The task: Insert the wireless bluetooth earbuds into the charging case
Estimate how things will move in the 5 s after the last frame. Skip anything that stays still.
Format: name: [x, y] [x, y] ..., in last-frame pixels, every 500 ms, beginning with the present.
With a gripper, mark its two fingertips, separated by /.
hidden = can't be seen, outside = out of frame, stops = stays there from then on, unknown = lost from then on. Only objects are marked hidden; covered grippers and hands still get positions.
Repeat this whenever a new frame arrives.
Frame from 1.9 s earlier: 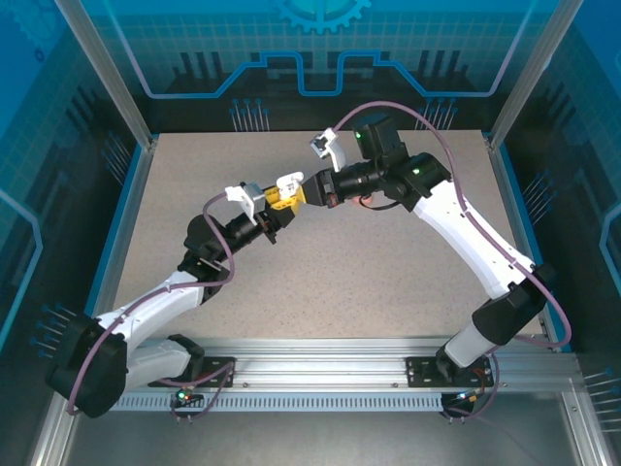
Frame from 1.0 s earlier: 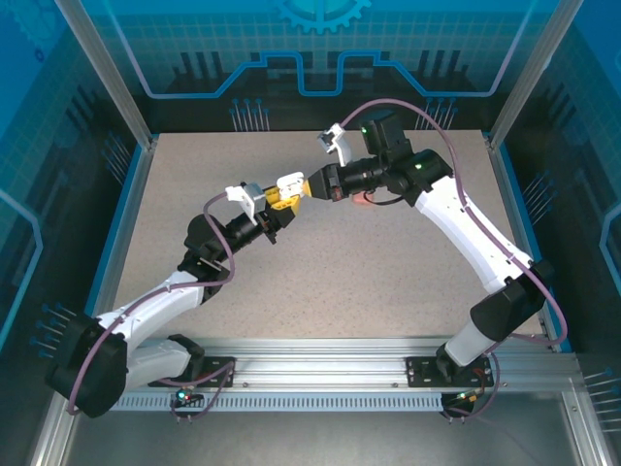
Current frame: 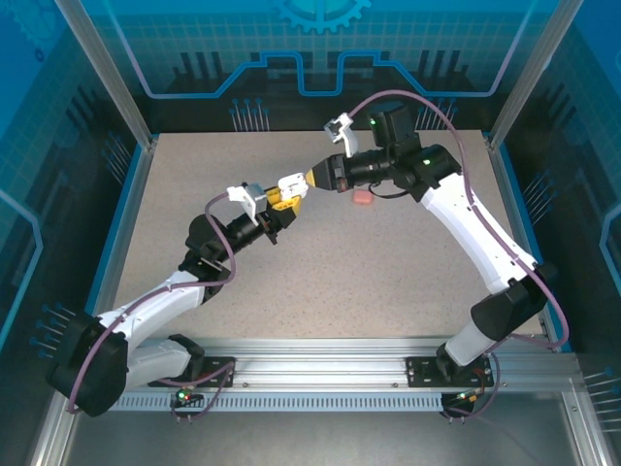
robot's right gripper: [308, 179]/[310, 178] [304, 173]/[312, 170] [296, 180]/[305, 176] [299, 180]/[304, 177] [303, 183]/[307, 180] [303, 187]/[308, 182] [303, 185]/[306, 179] [302, 186]/[305, 179] [299, 192]/[305, 179] [296, 195]/[304, 176] [309, 172]/[319, 158]

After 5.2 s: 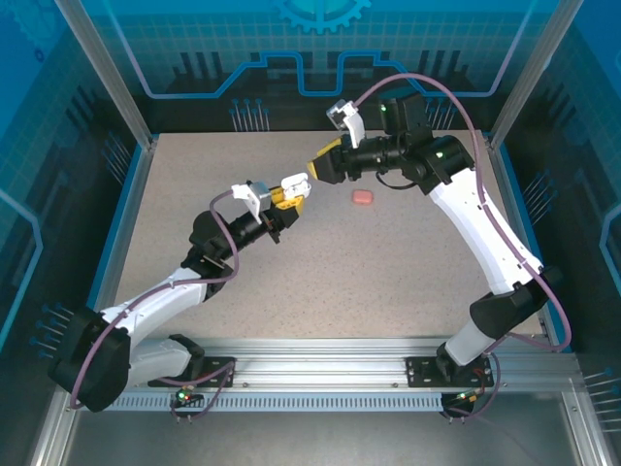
robot's right gripper: [309, 166]/[318, 158] [301, 173]/[311, 170] [297, 177]/[307, 174] [298, 180]/[307, 177] [296, 186]/[305, 182] [296, 183]/[302, 180] [311, 172]/[318, 170] [310, 178]/[324, 173] [296, 132]/[311, 129] [290, 146]/[304, 144] [291, 172]/[302, 169]

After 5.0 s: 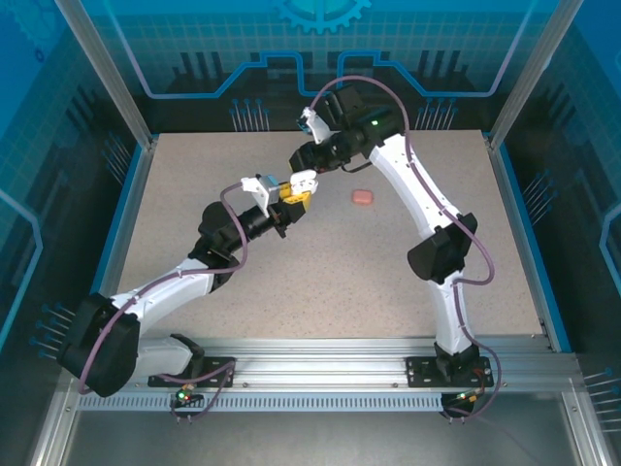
white charging case: [304, 183] [306, 183] [306, 185] [306, 187] [307, 188] [306, 188] [305, 188] [304, 187] [305, 191] [311, 197] [317, 192]
white earbud: [310, 185] [310, 185] [311, 187] [311, 189] [311, 190] [311, 188] hidden hidden [310, 193] [316, 200] [323, 195]
robot's left gripper: [304, 187]/[308, 192] [305, 185]/[309, 190] [305, 186]/[309, 191] [306, 192]/[310, 196] [306, 190]/[310, 194] [305, 189]/[310, 193] [305, 188]/[309, 193] [303, 187]/[308, 192] [303, 199]/[307, 205] [313, 200]/[316, 207] [318, 195]/[321, 201]
robot's right gripper: [291, 172]/[302, 169] [308, 165]/[323, 161] [324, 153]/[339, 150] [307, 176]/[322, 172] [322, 167]/[338, 163] [305, 181]/[318, 177] [301, 190]/[313, 186] [291, 174]/[303, 170] [327, 171]/[340, 169] [348, 195]/[361, 192] [339, 201]/[360, 195]

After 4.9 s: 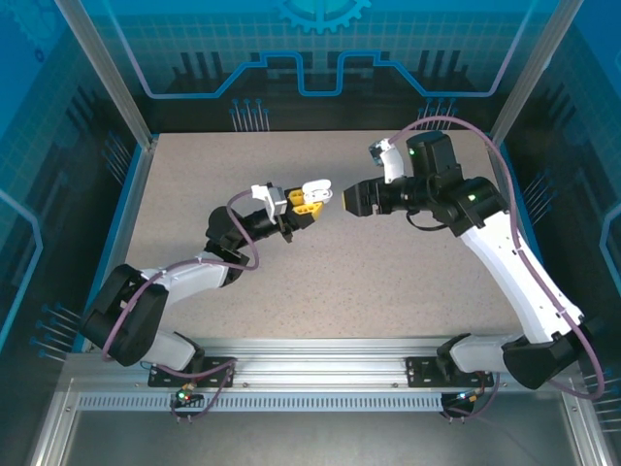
robot's right gripper: [344, 198]/[364, 193] [331, 201]/[352, 195] [328, 195]/[349, 188] [325, 190]/[346, 184] [325, 189]/[346, 183] [324, 143]/[335, 141] [332, 161]/[335, 160] [313, 190]/[313, 190] [309, 192]/[309, 192] [312, 181]/[314, 180] [311, 156]/[312, 155]

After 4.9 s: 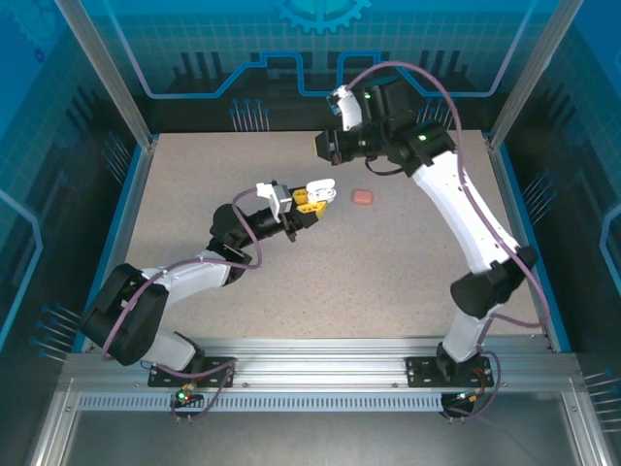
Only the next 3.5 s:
white charging case: [321, 191] [322, 194] [324, 196] [327, 197] [325, 207] [322, 215] stops
robot's left gripper: [322, 195]/[325, 201] [323, 194]/[326, 200] [323, 194]/[326, 200] [325, 186]/[329, 190] [328, 215]/[332, 214] [317, 221]/[329, 214] [262, 218]/[288, 205] [210, 212]/[246, 211]
robot's right gripper: [314, 147]/[315, 147] [314, 172]/[314, 172] [321, 185]/[322, 185] [351, 173]/[353, 173] [365, 199]/[368, 199] [373, 196]/[385, 199] [390, 184]/[422, 194] [416, 206]/[452, 208]

